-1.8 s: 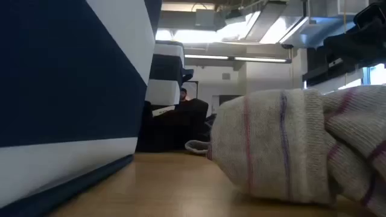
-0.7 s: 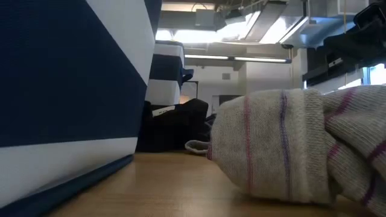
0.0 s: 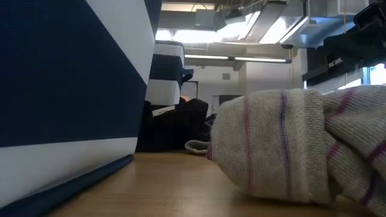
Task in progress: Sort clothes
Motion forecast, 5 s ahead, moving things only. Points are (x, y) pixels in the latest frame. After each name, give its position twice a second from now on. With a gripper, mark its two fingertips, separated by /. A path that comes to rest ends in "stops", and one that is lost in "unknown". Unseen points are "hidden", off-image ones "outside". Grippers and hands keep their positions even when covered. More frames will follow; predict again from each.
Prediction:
white patterned cloth: hidden hidden hidden hidden hidden hidden hidden hidden hidden (257, 79) (233, 50)
black robot gripper: (324, 41)/(326, 43) (321, 41)/(323, 44) (316, 35)/(318, 38) (304, 32)/(307, 34) (291, 45)/(294, 47) (281, 76)/(284, 79) (282, 111)/(285, 113) (283, 130)/(286, 130) (271, 100)/(274, 100) (254, 57)/(257, 57) (236, 13)/(239, 13)

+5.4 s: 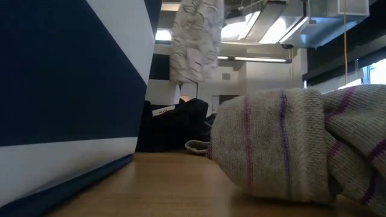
white patterned cloth: (196, 39) (186, 33) (179, 25) (179, 23) (171, 37) (171, 40) (171, 40) hidden hidden hidden hidden
black robot gripper: outside outside outside outside outside (163, 32)/(166, 32) (172, 30)/(178, 30) (186, 20)/(193, 24) outside outside outside

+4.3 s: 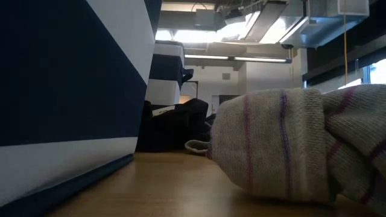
small cream garment: hidden hidden hidden hidden hidden hidden (285, 87) (249, 43) (209, 23) (168, 14) (164, 27)
flat grey sock: (205, 147) (205, 147) (205, 147) (205, 147) (216, 148) stops
black robot gripper: outside outside outside (329, 136)/(323, 133) (332, 148)/(326, 145) (331, 129)/(327, 127) (288, 74)/(291, 73) (251, 26)/(254, 26) outside outside (166, 24)/(168, 25)

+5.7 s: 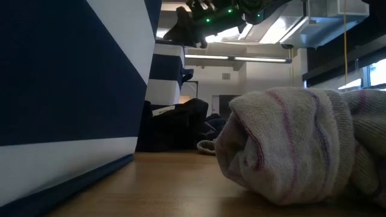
black robot gripper: (163, 38)/(170, 42) (188, 25)/(194, 32) (233, 23)/(235, 36) (293, 48)/(290, 59) (356, 79)/(348, 86) (370, 103)/(359, 106) (353, 122)/(339, 122) (335, 142)/(320, 139) (329, 113)/(317, 111) (337, 131)/(322, 128) (336, 148)/(323, 145)

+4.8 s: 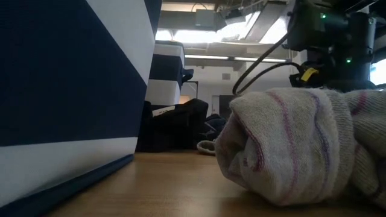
plain white garment: hidden (356, 119) (356, 119) (356, 119) (329, 103) (280, 77) (227, 48) (200, 33) (188, 33) (176, 33) (179, 42)
black robot gripper: (341, 148)/(326, 145) (329, 149)/(319, 147) (324, 149)/(319, 148) (321, 149)/(318, 148) (300, 97)/(302, 96) (263, 45)/(266, 44) (227, 4)/(230, 4) outside outside outside outside

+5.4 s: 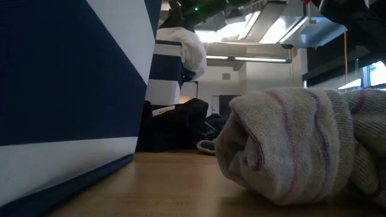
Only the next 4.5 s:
black robot gripper: (159, 29)/(166, 31) (181, 18)/(188, 23) (219, 30)/(224, 35) (244, 45)/(250, 48) (272, 80)/(277, 80) (286, 113)/(294, 113) (289, 131)/(300, 131) (285, 137)/(295, 137) (283, 137)/(287, 137) (279, 129)/(282, 129)

